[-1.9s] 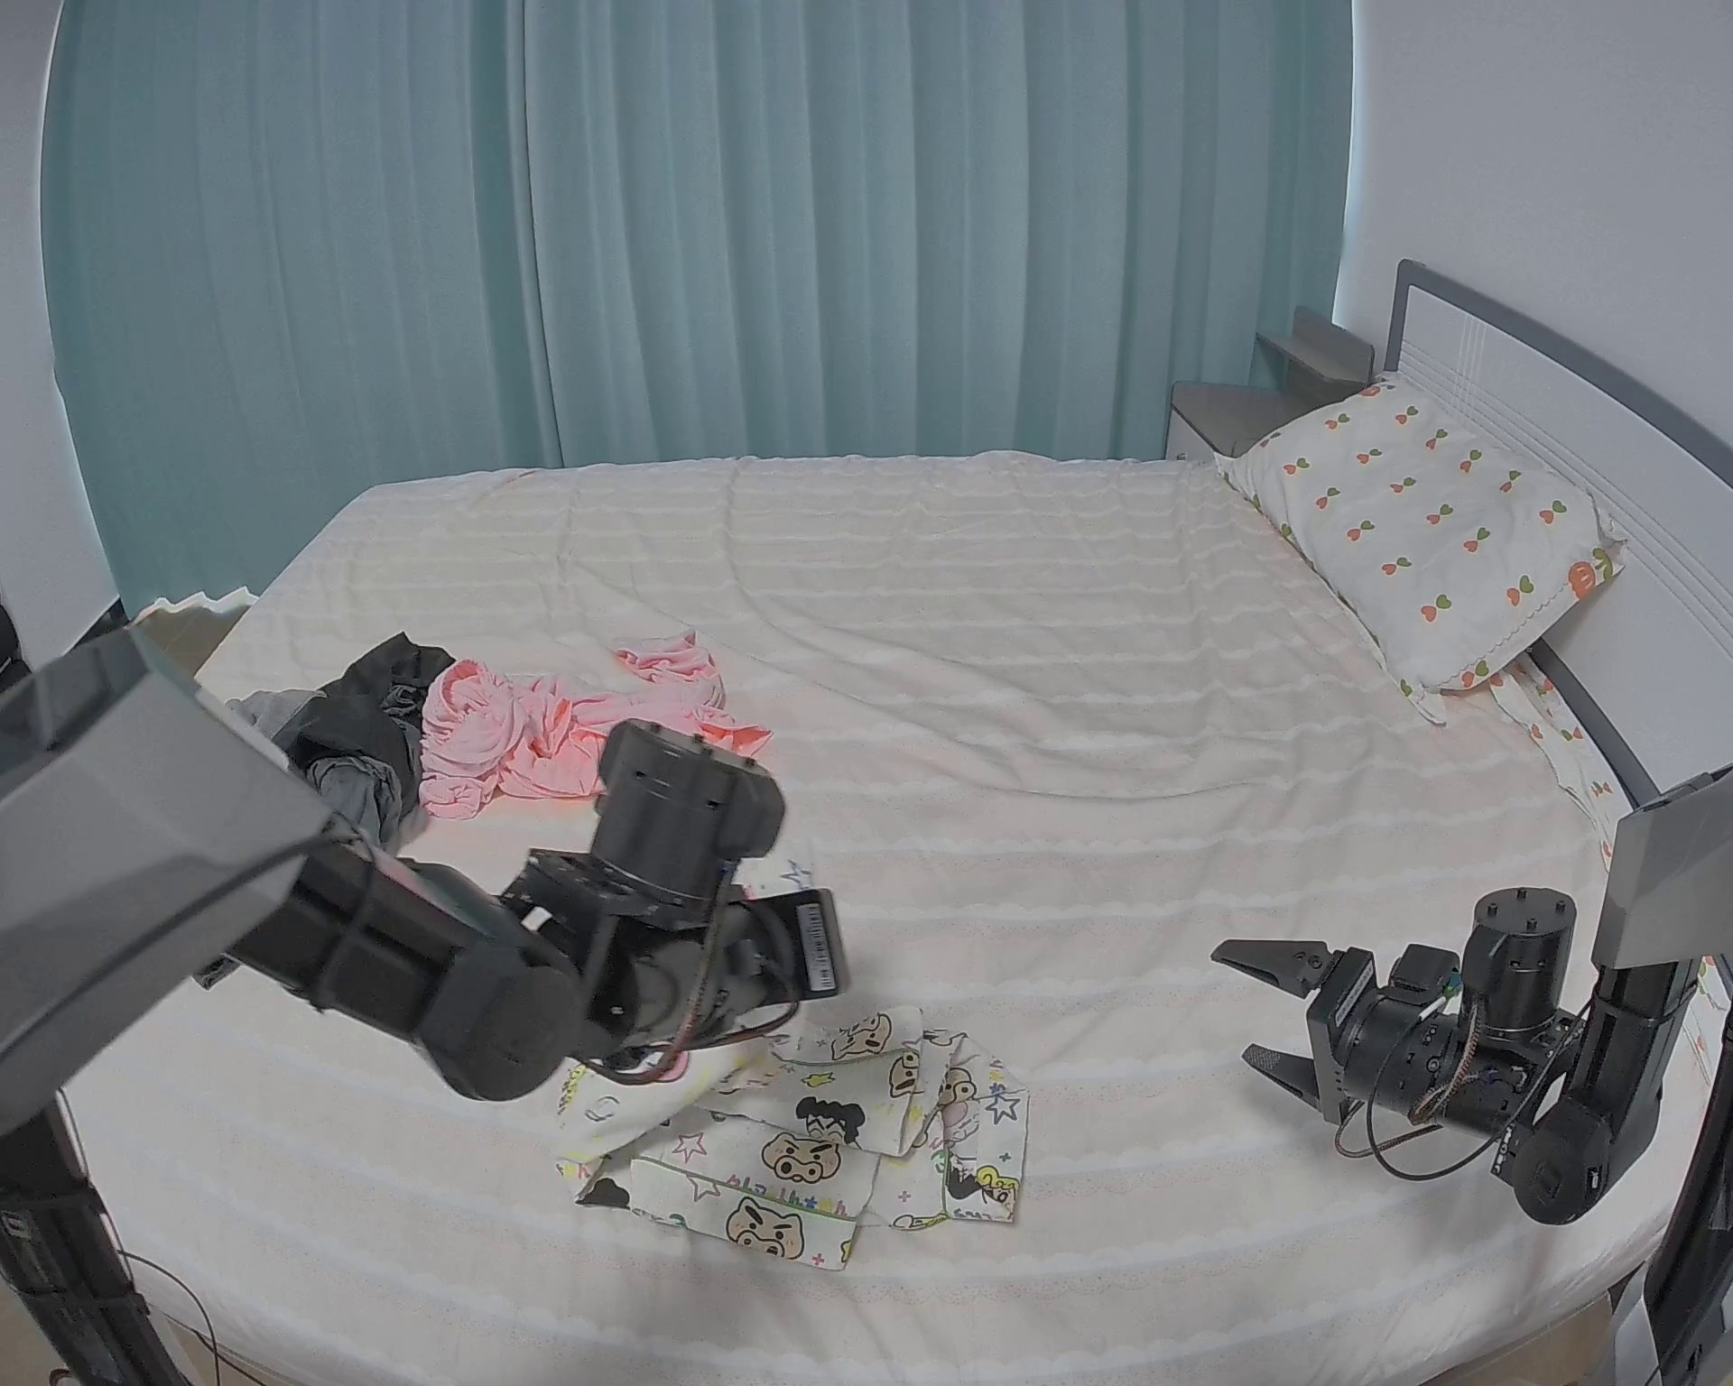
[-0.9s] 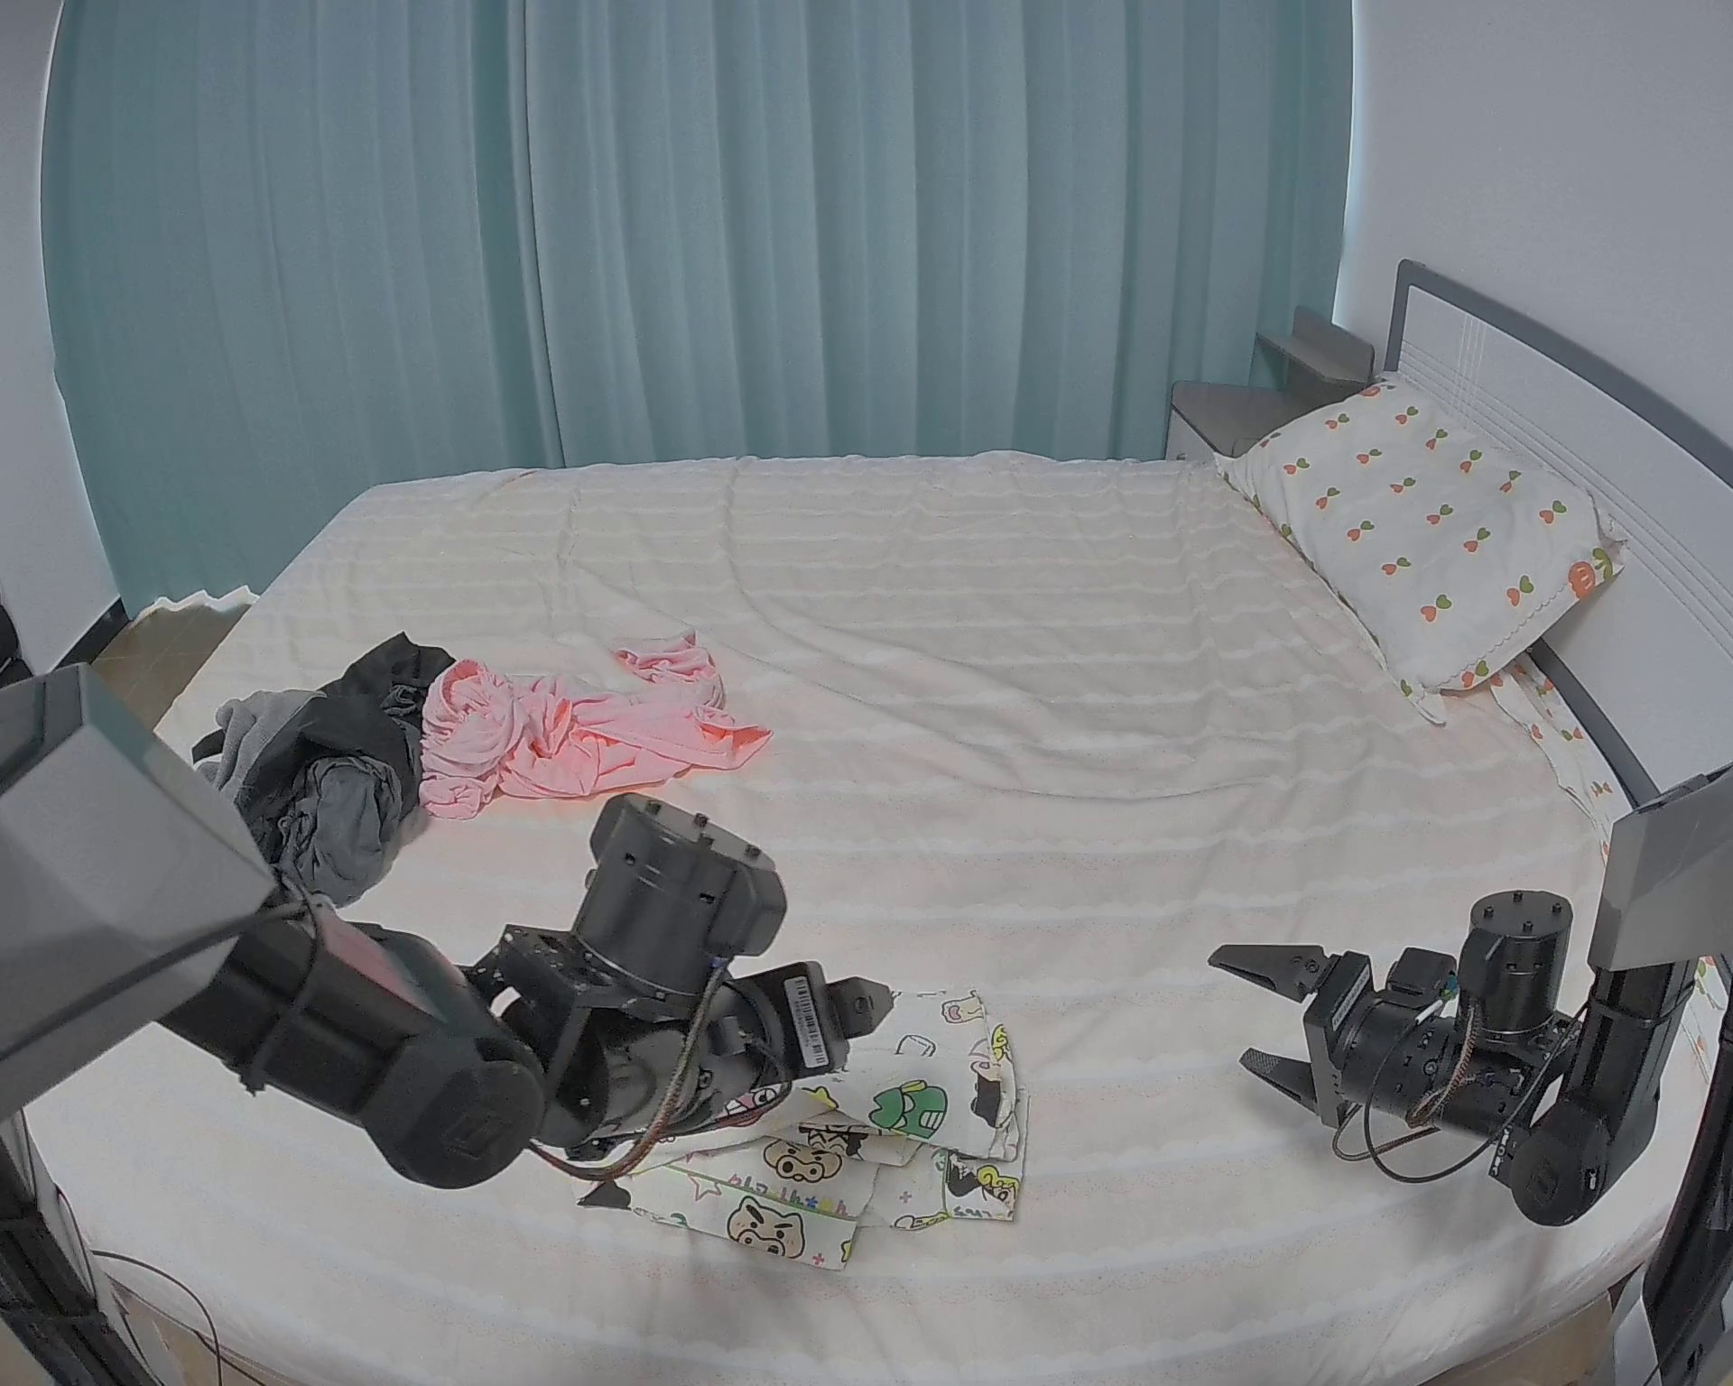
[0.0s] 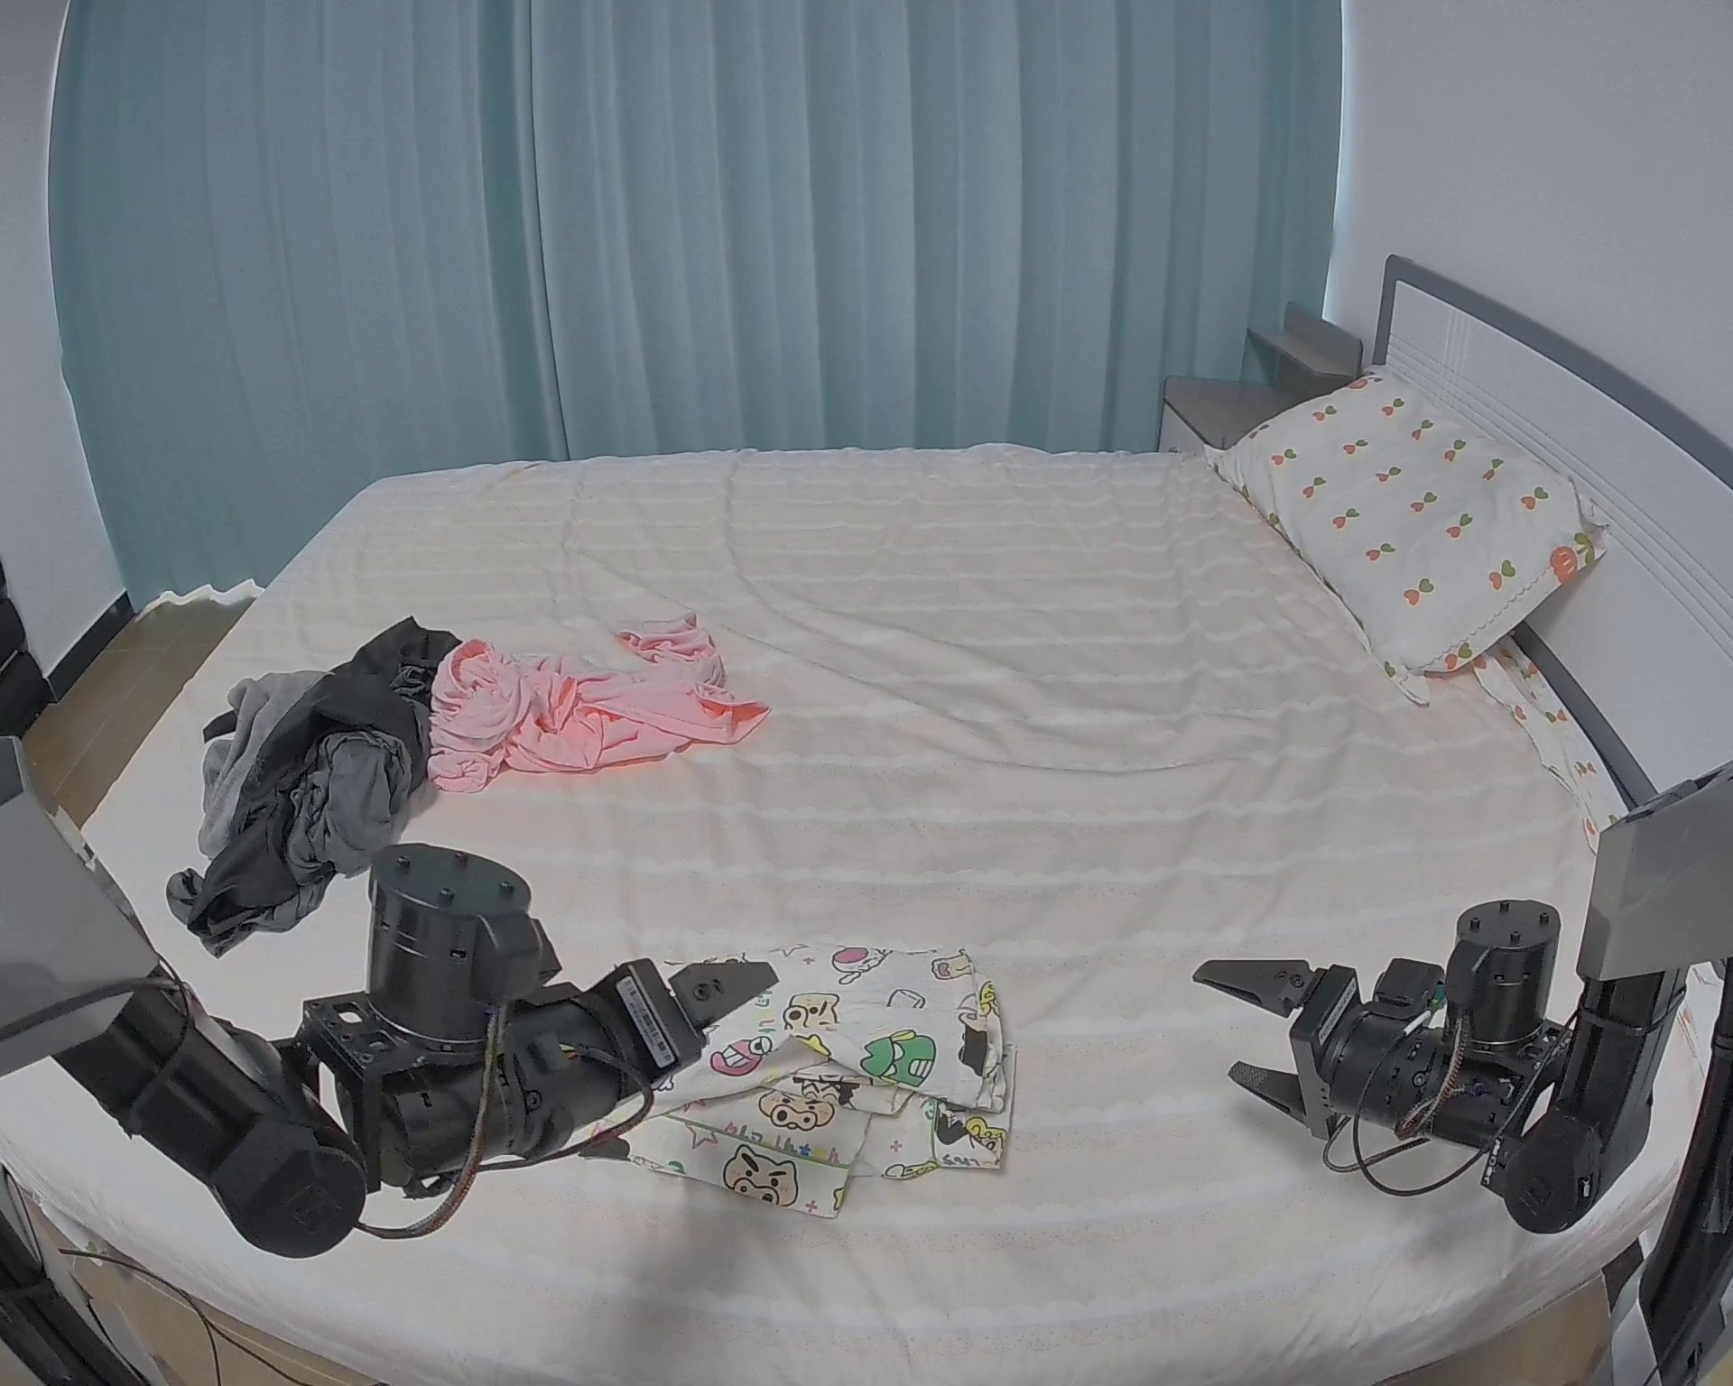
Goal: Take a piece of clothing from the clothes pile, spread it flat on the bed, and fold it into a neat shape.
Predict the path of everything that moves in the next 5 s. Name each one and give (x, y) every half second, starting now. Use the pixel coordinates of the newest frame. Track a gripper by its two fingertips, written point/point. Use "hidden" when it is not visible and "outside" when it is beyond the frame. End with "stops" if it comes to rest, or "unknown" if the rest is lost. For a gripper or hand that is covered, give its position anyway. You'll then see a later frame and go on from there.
white cartoon-print garment: (802, 1072) (888, 1069) (965, 1078) (980, 1082) (980, 1083) (982, 1085) (987, 1088) (995, 1090) stops
robot's left gripper: (636, 1040)/(744, 965) (608, 1023)/(708, 943) (617, 1051)/(710, 974) (613, 1069)/(706, 994) (612, 1067)/(705, 991) (610, 1069)/(702, 994) (607, 1068)/(699, 993) (607, 1070)/(699, 995) (607, 1071)/(699, 996) (611, 1065)/(702, 990) (628, 1085)/(719, 1013)
robot's right gripper: (1200, 975)/(1233, 1069) (1164, 980)/(1206, 1065) (1131, 1014)/(1191, 1071) (1134, 1037)/(1199, 1089) (1119, 1039)/(1178, 1083) (1170, 1072)/(1173, 1074) (1203, 1107)/(1206, 1110) (1223, 1145)/(1226, 1146) (1231, 1161)/(1239, 1164) (1212, 1078)/(1285, 1104) (1140, 966)/(1213, 996)

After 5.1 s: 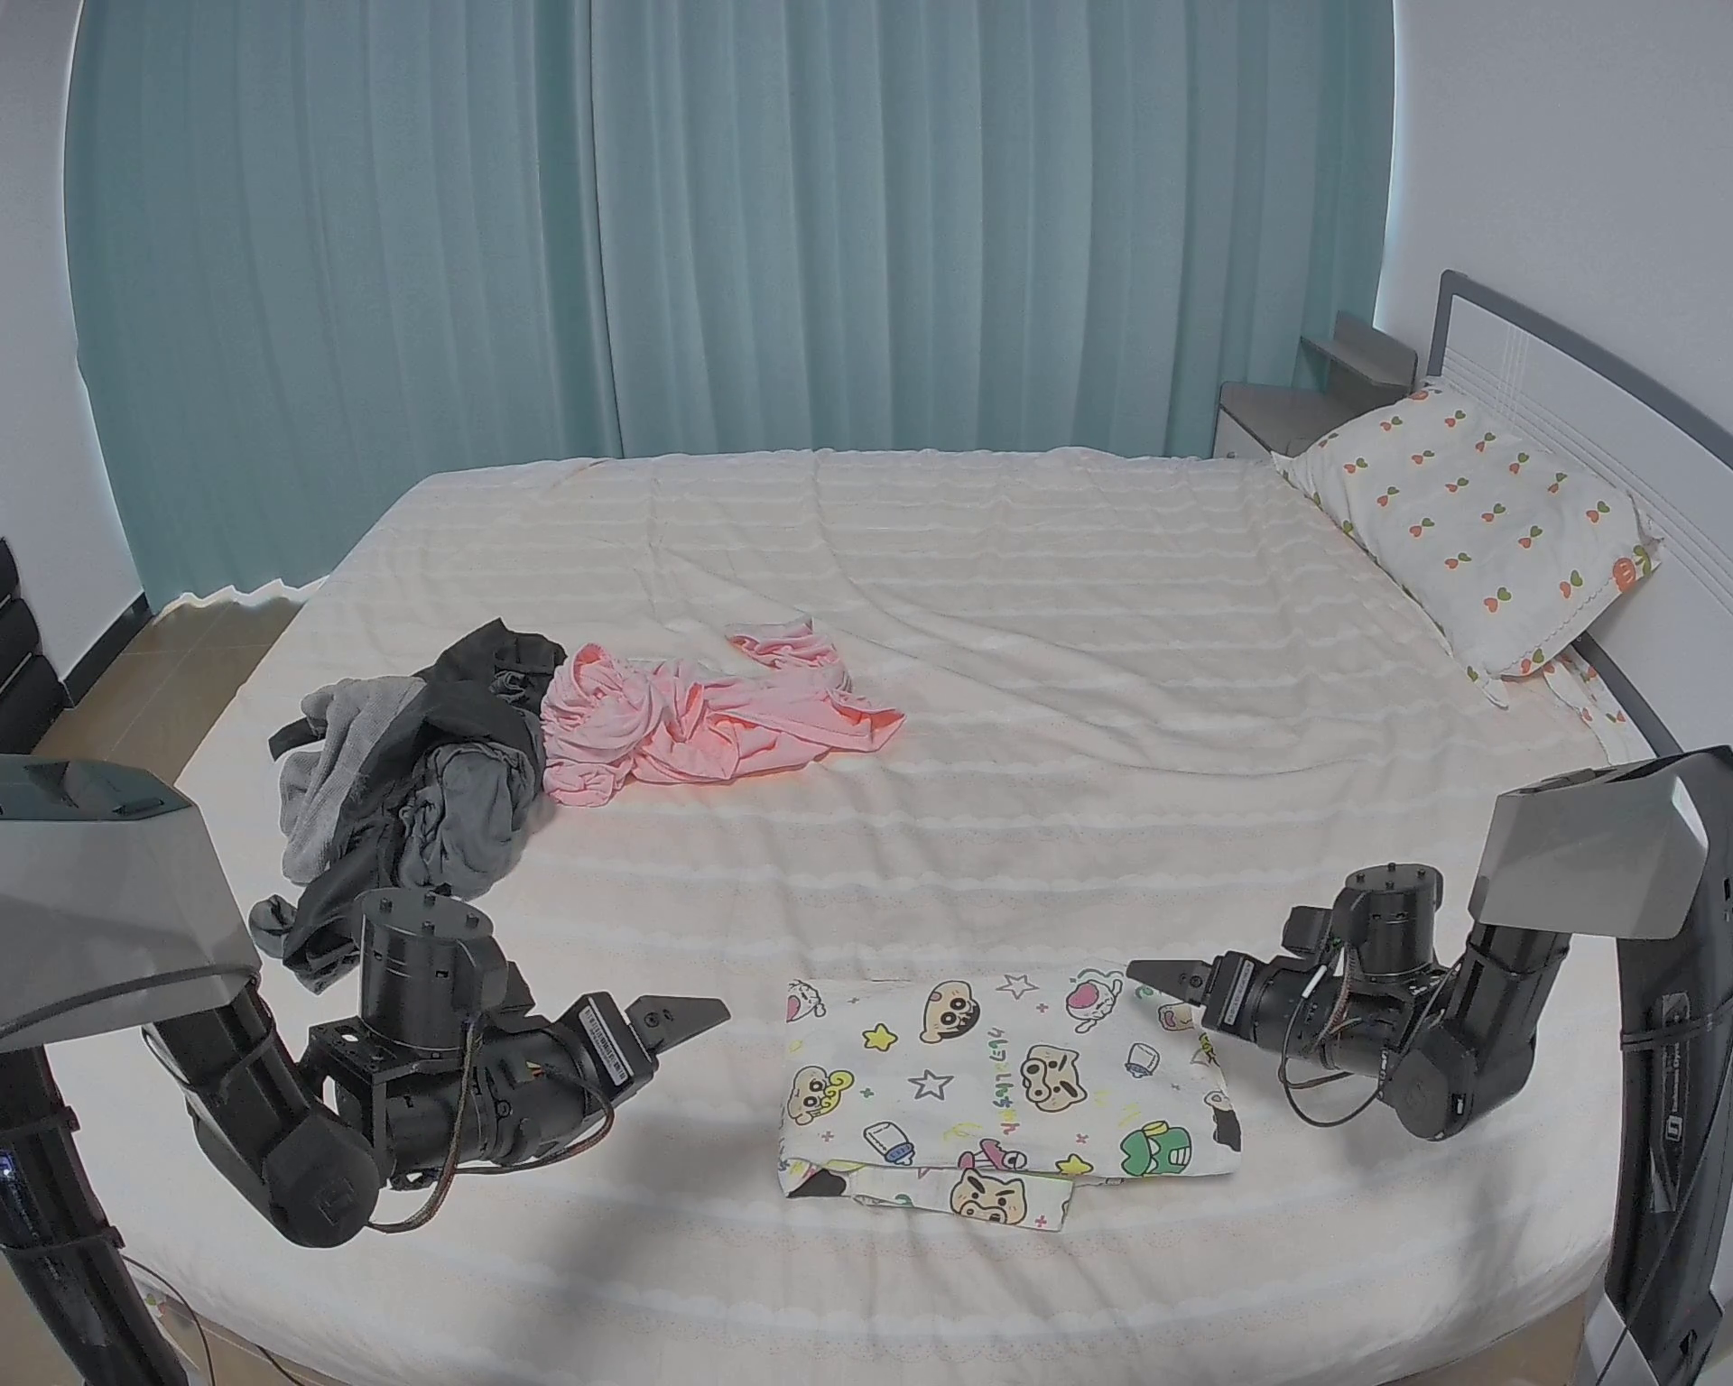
robot's left gripper: (630, 1089)/(720, 1017) (631, 1095)/(721, 1024) (630, 1094)/(720, 1024) (631, 1096)/(720, 1027) (631, 1098)/(720, 1029) (644, 1087)/(733, 1019) (695, 1071)/(805, 1057) (758, 1075)/(874, 1071) (795, 1081)/(913, 1070) (850, 1076)/(860, 1075) (859, 1041)/(870, 1038)
robot's right gripper: (1132, 971)/(1205, 1001) (1124, 970)/(1191, 999) (1167, 969)/(1170, 970) (1194, 951)/(1197, 953) (1211, 948)/(1214, 950) (1179, 981)/(1246, 1019) (1139, 1057)/(1214, 1082) (1113, 1088)/(1192, 1107) (1085, 1070)/(1169, 1084) (1103, 1087)/(1111, 1089) (1093, 1055)/(1100, 1057)

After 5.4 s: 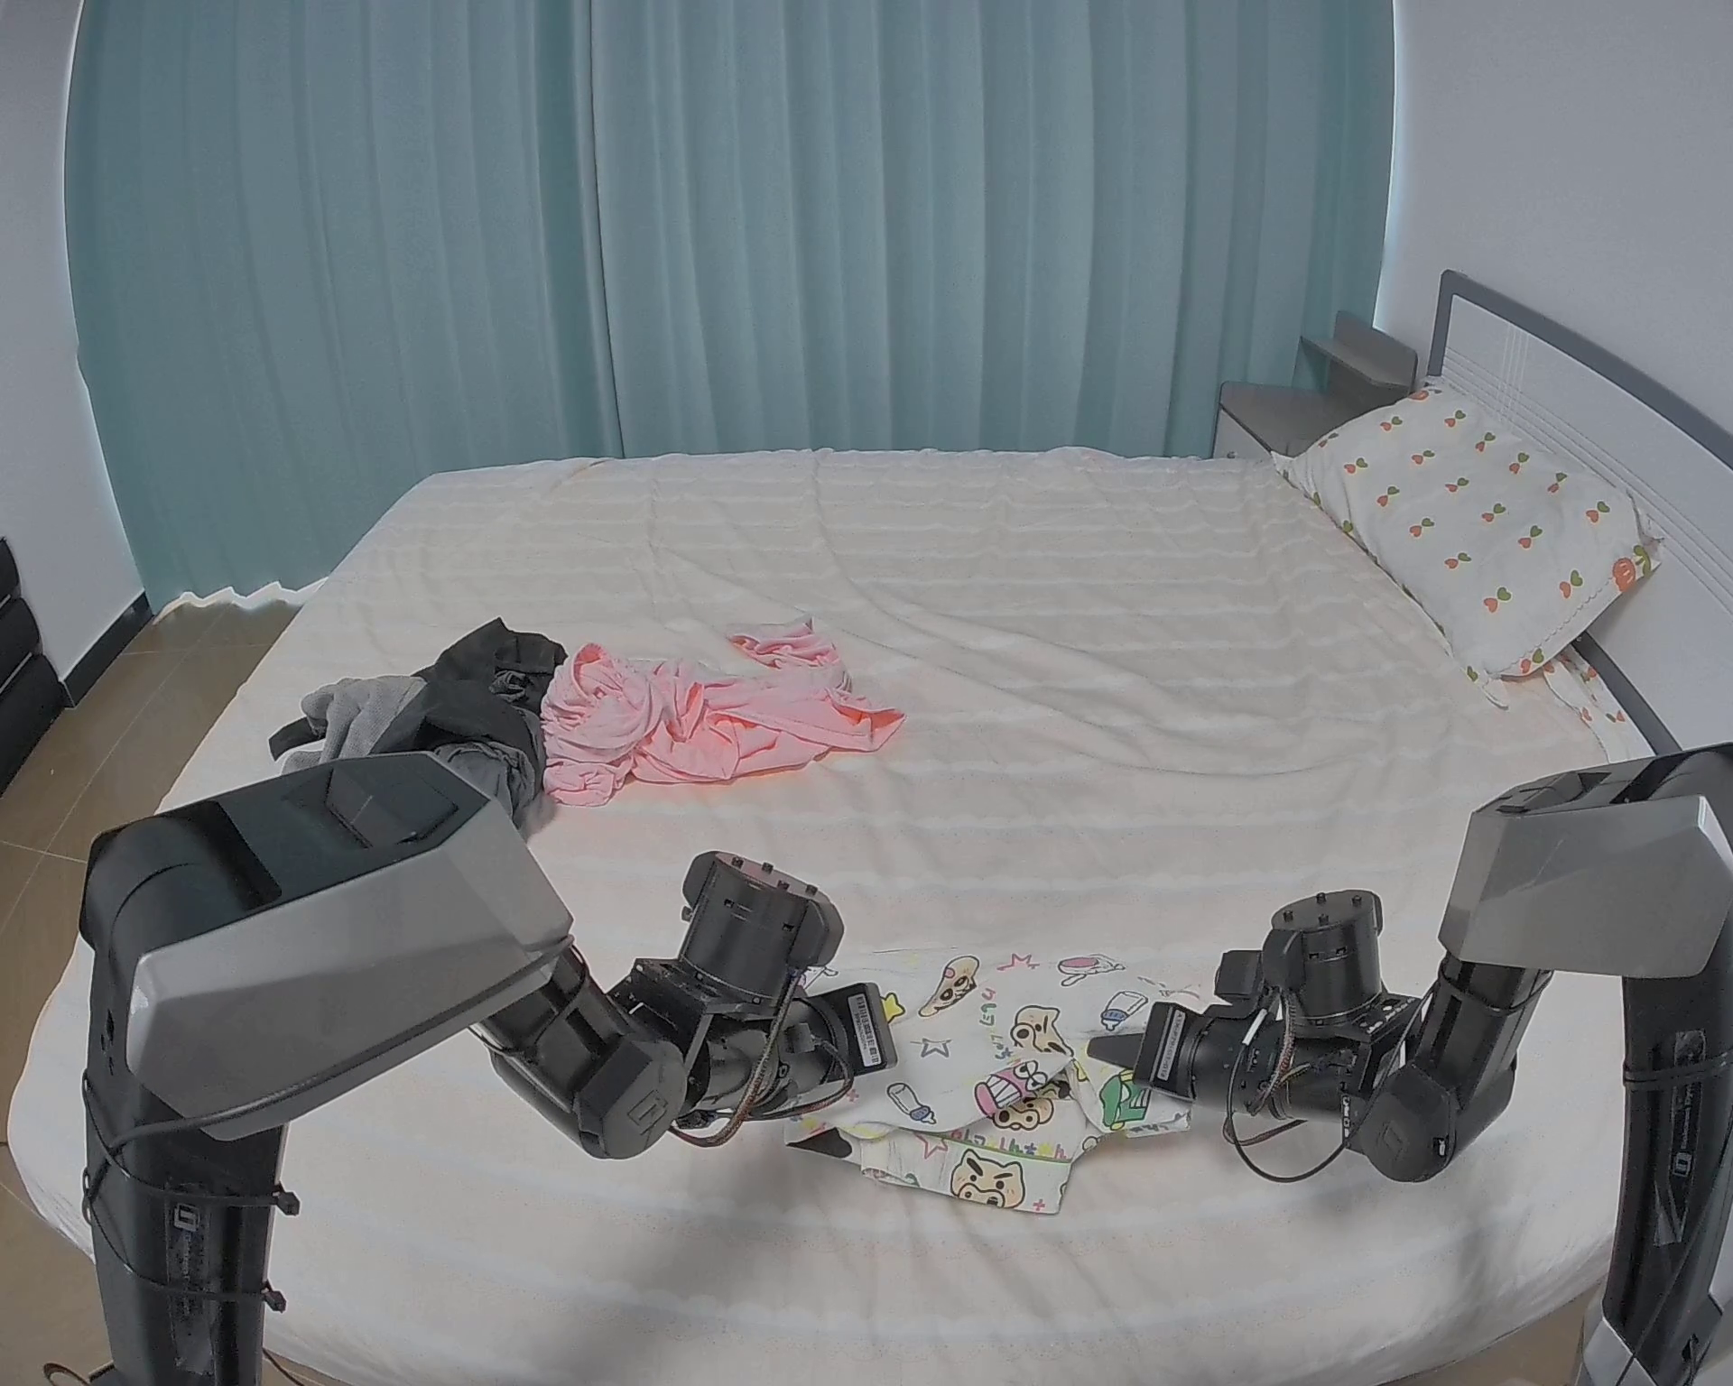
white cartoon-print garment: (988, 1069) (997, 1059) (1006, 1049) (1007, 1056) (998, 1090) (989, 1119) stops
robot's left gripper: (856, 1036)/(867, 1033) (856, 1022)/(867, 1019) (866, 1015)/(877, 1012) (866, 1018)/(876, 1014) (847, 1059)/(858, 1057) (802, 1109)/(867, 1094) (707, 1170)/(838, 1172) (658, 1186)/(793, 1201) (634, 1128)/(758, 1097) (562, 1107)/(659, 1041) (430, 1005)/(517, 920)
robot's right gripper: (1096, 1042)/(1102, 1045) (1103, 1029)/(1110, 1031) (1126, 1009)/(1132, 1012) (1126, 1017)/(1133, 1019) (1119, 1066)/(1126, 1068) (1112, 1118)/(1142, 1122) (1128, 1160)/(1224, 1161) (1184, 1160)/(1287, 1151) (1138, 950)/(1230, 989) (1092, 987)/(1181, 1028) (1217, 816)/(1306, 871)

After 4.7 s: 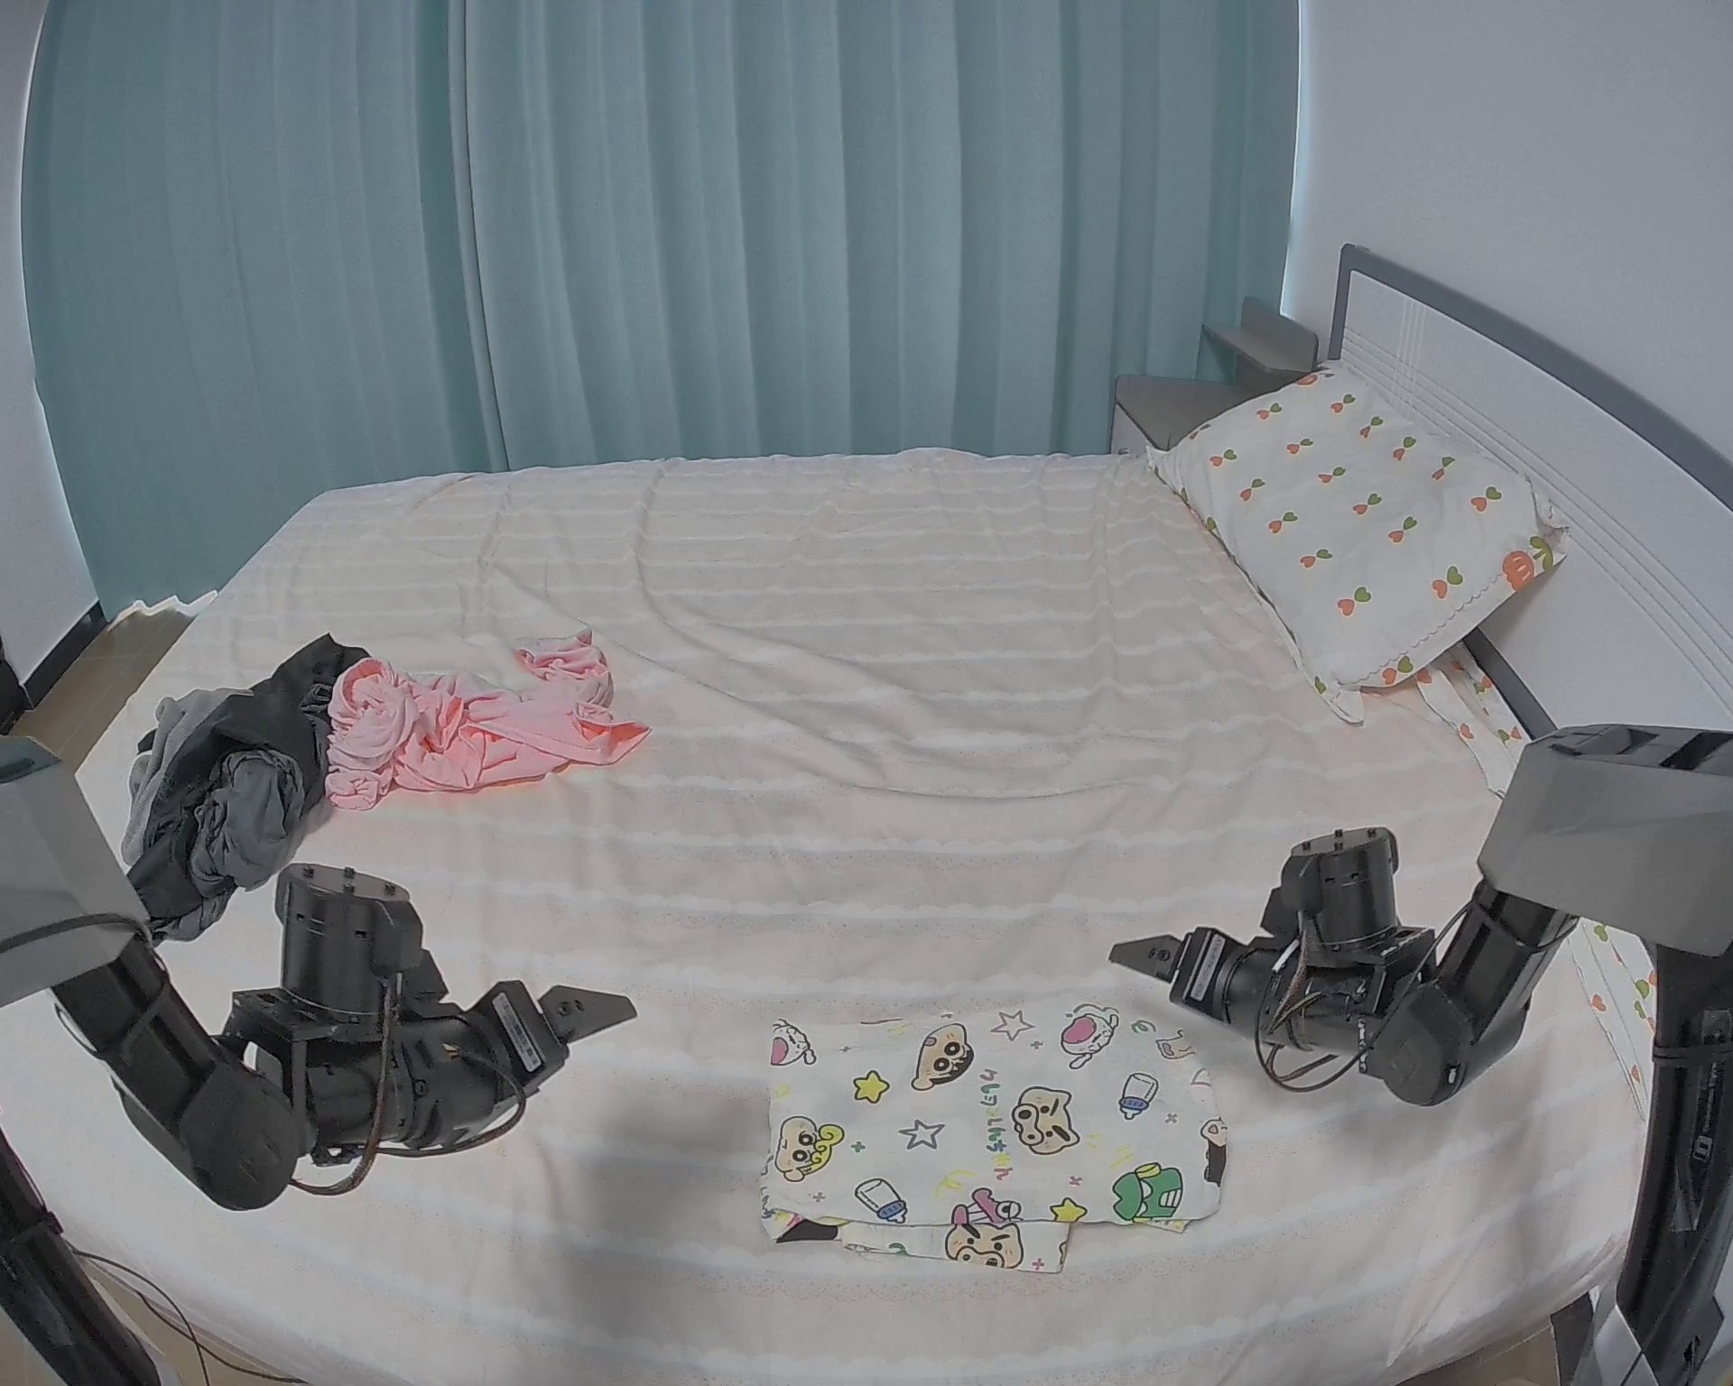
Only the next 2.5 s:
robot's left gripper: (525, 1078)/(616, 1003) (336, 958)/(427, 876) (73, 959)/(152, 900) outside outside/(101, 1175) (99, 1172)/(224, 1254)
robot's right gripper: (1129, 936)/(1216, 983) (1313, 757)/(1404, 811) (1610, 779)/(1678, 807) (1712, 1060)/outside (1637, 1163)/(1731, 1117) (1605, 1181)/(1701, 1116)

